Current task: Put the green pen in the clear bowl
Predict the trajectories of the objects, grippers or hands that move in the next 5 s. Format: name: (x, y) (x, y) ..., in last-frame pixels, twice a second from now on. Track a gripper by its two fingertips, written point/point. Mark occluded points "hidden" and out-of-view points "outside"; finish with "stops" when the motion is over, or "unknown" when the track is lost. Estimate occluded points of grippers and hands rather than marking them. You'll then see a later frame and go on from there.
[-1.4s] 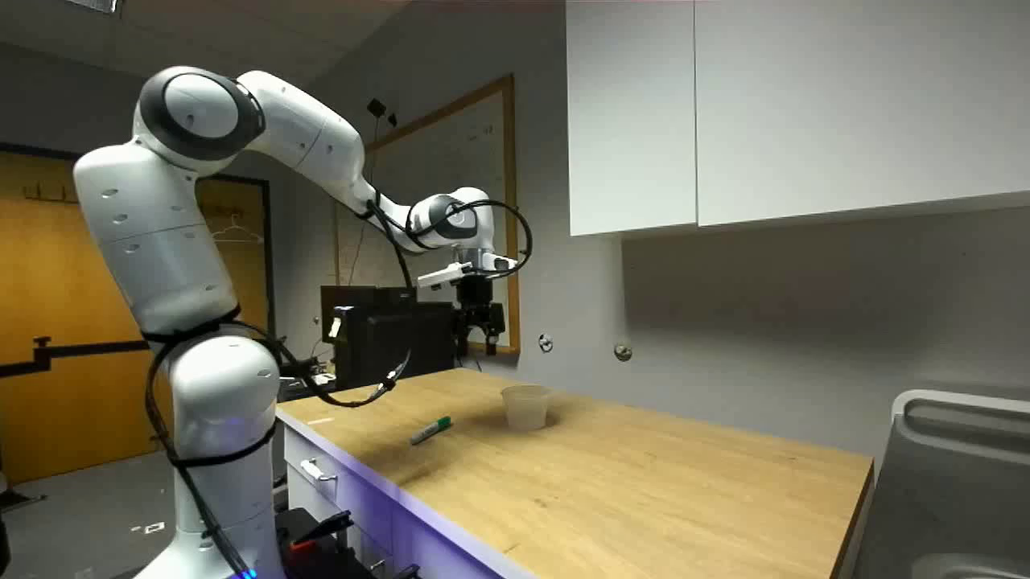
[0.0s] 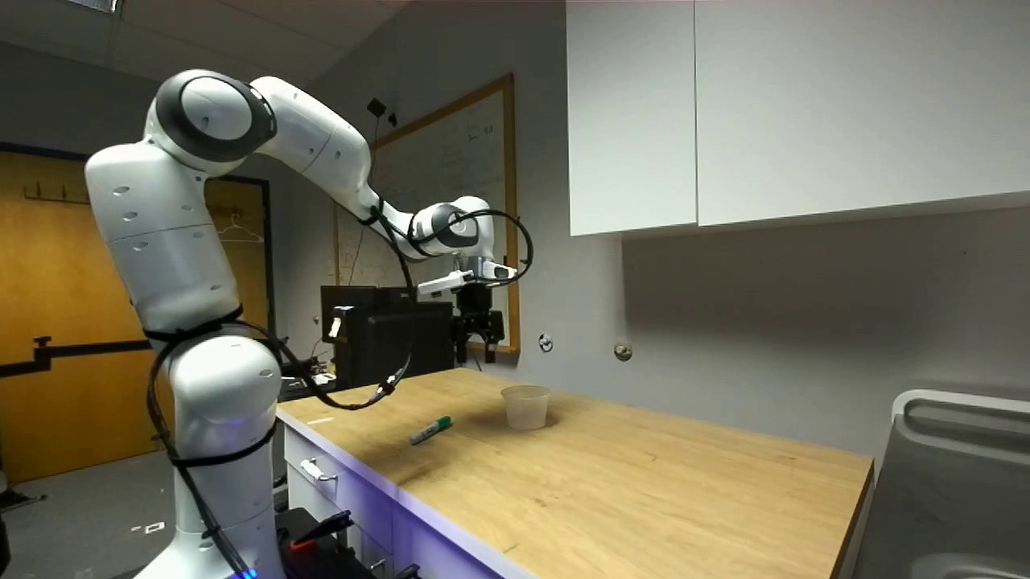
green pen: (431, 431) (431, 431) (431, 431) (431, 431) (432, 431) (433, 427) (434, 403) (456, 364) (495, 340) (515, 346) (512, 371)
gripper: (490, 361)/(463, 361) (486, 383)/(458, 382) (476, 407)/(447, 404) (466, 427)/(436, 421) (456, 429)/(441, 426) (450, 429)/(443, 427) (441, 403)/(434, 403) (465, 361)/(458, 362) (506, 329)/(498, 332) (527, 331)/(519, 332) (519, 355)/(511, 355)

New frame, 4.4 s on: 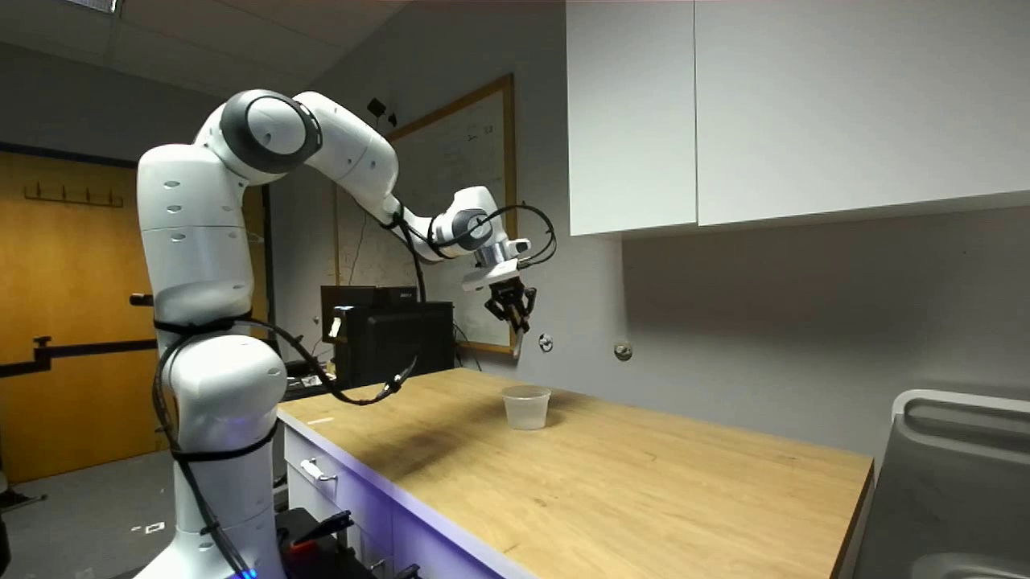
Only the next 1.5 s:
green pen: (517, 341) (511, 367) (522, 386) (531, 399)
gripper: (526, 327)/(519, 329) (520, 351)/(512, 351) (525, 365)/(512, 364) unknown

